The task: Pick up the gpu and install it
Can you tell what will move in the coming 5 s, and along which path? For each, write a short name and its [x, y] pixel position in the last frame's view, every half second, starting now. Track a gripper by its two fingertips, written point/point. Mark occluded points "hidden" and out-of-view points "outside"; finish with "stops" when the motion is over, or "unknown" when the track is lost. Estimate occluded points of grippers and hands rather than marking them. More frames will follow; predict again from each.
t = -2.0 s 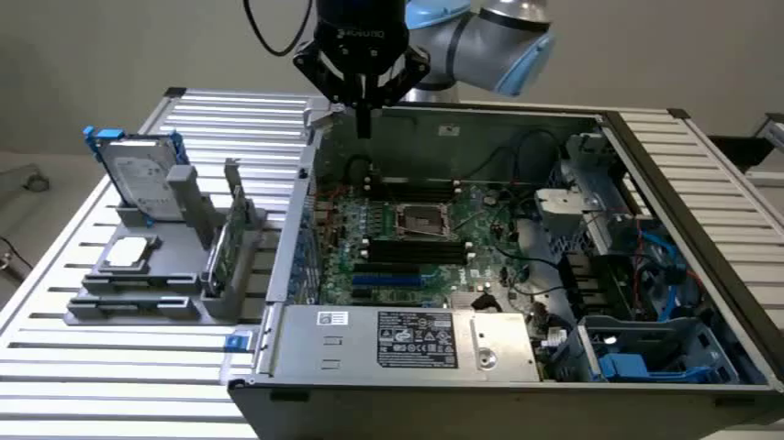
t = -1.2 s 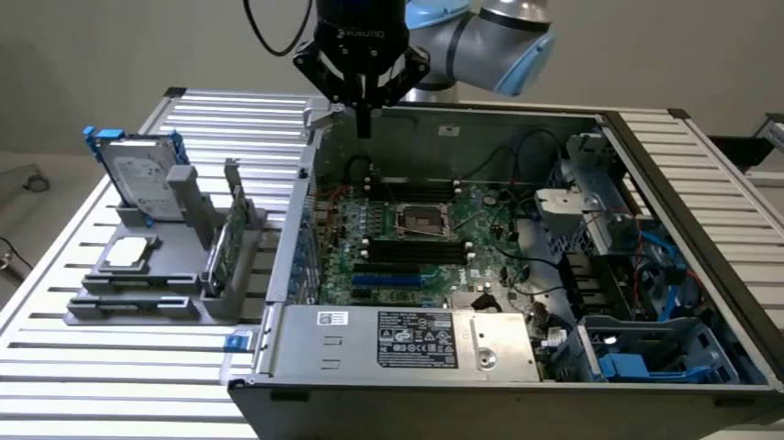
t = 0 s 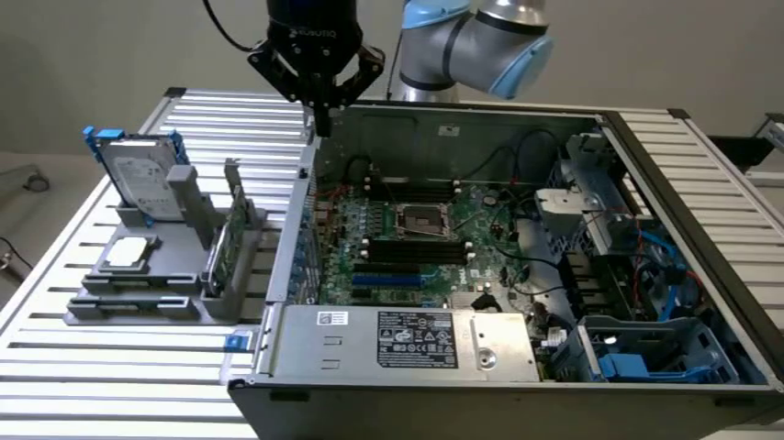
gripper: [323, 133]/[322, 133] [299, 133]/[299, 133] [277, 135]/[277, 135] [258, 140]/[257, 140] [239, 145]/[238, 145] [231, 148]/[231, 148] [230, 151]/[229, 150] [228, 153]/[227, 153] [223, 155]/[222, 155] stops

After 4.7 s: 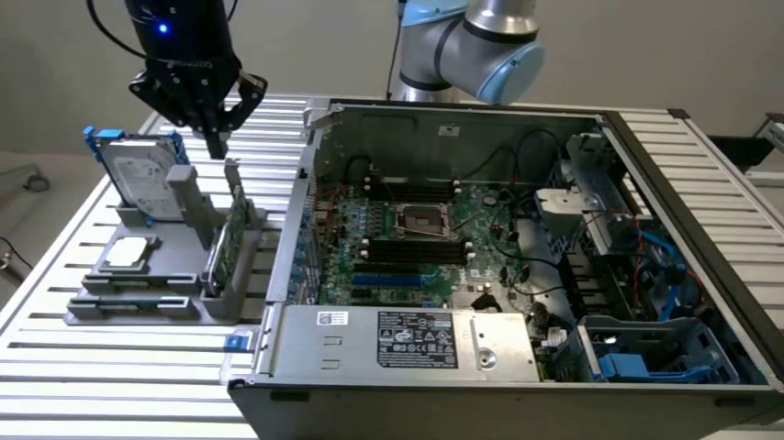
gripper: [221, 156]/[220, 156] [219, 158]/[218, 158] [213, 160]/[213, 160] [213, 160]/[212, 160] [213, 160]/[212, 160] [213, 160]/[212, 160] [220, 161]/[205, 161] [219, 165]/[195, 165] [215, 172]/[191, 172] [216, 179]/[192, 179] [217, 186]/[194, 186]

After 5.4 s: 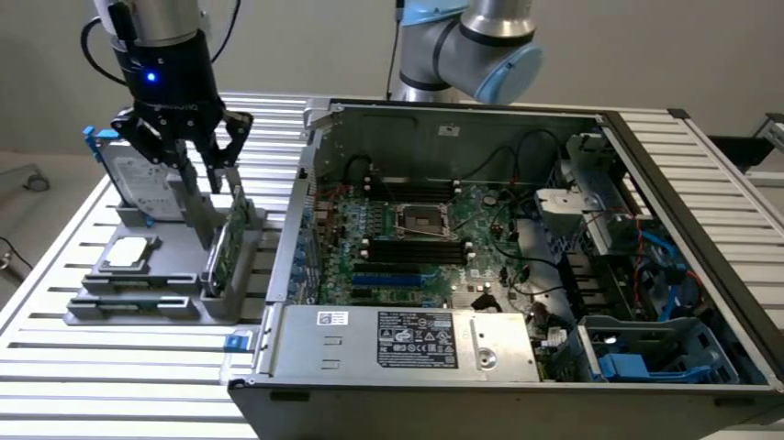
gripper: [218, 192]/[194, 192] [219, 199]/[196, 198] [221, 205]/[198, 205] [223, 211]/[200, 211] [225, 216]/[202, 216] [227, 221]/[205, 221] [230, 226]/[208, 226] [232, 231]/[211, 231] [235, 235]/[213, 236] stops

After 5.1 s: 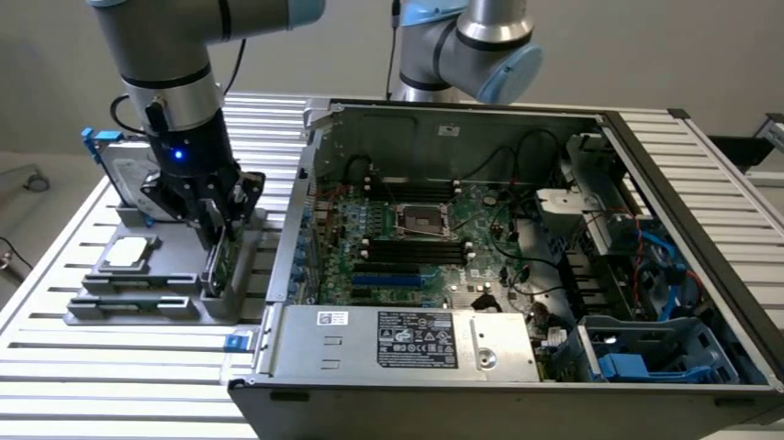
graphics card: [228, 242] [228, 242] [227, 243] [227, 243] [227, 243] [223, 238] [219, 232] [215, 225] [211, 219] [207, 208] [204, 196]
gripper: [234, 238]/[213, 239] [235, 239]/[214, 239] [231, 239]/[218, 240] [231, 239]/[218, 240] [231, 239]/[218, 239] [230, 239]/[217, 239] [228, 233]/[215, 233] [224, 221]/[210, 221] [219, 208]/[205, 208] [214, 195]/[199, 194] [209, 180]/[194, 180]

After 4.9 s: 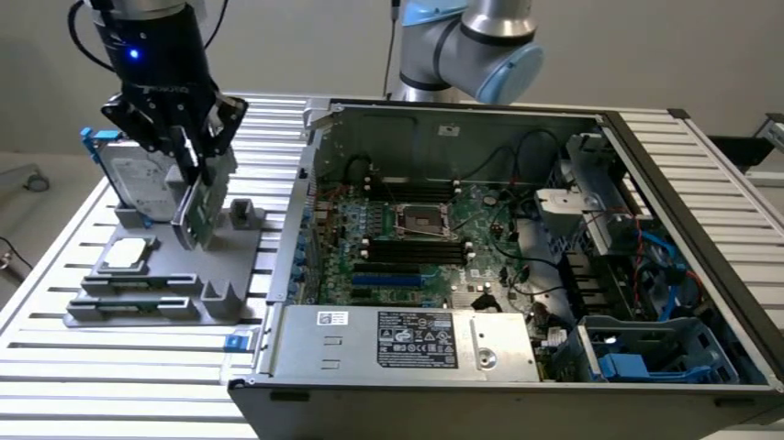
graphics card: [203, 198] [209, 187] [218, 176] [233, 165] [249, 157] [271, 158] [293, 159] [315, 161] [341, 167] [367, 173] [391, 178]
gripper: [210, 183]/[195, 183] [212, 169]/[196, 169] [224, 156]/[208, 156] [239, 142]/[222, 141] [256, 126]/[238, 126] [279, 126]/[261, 126] [303, 128]/[285, 127] [328, 131]/[310, 130] [352, 134]/[335, 133] [376, 140]/[359, 139] [400, 148]/[383, 147]

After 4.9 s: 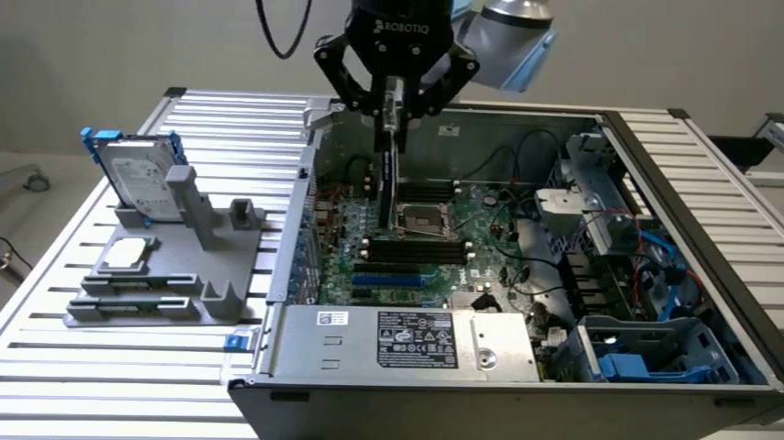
graphics card: [388, 177] [401, 181] [414, 185] [426, 189] [426, 189] [427, 190] [429, 190] [431, 191] stops
gripper: [395, 146]/[378, 146] [418, 154]/[401, 154] [433, 161]/[417, 161] [433, 161]/[417, 161] [433, 161]/[417, 161] [433, 161]/[417, 161] [434, 162]/[418, 161] [437, 163]/[421, 164] [438, 166]/[423, 168] [438, 171]/[424, 174] [438, 175]/[425, 178]

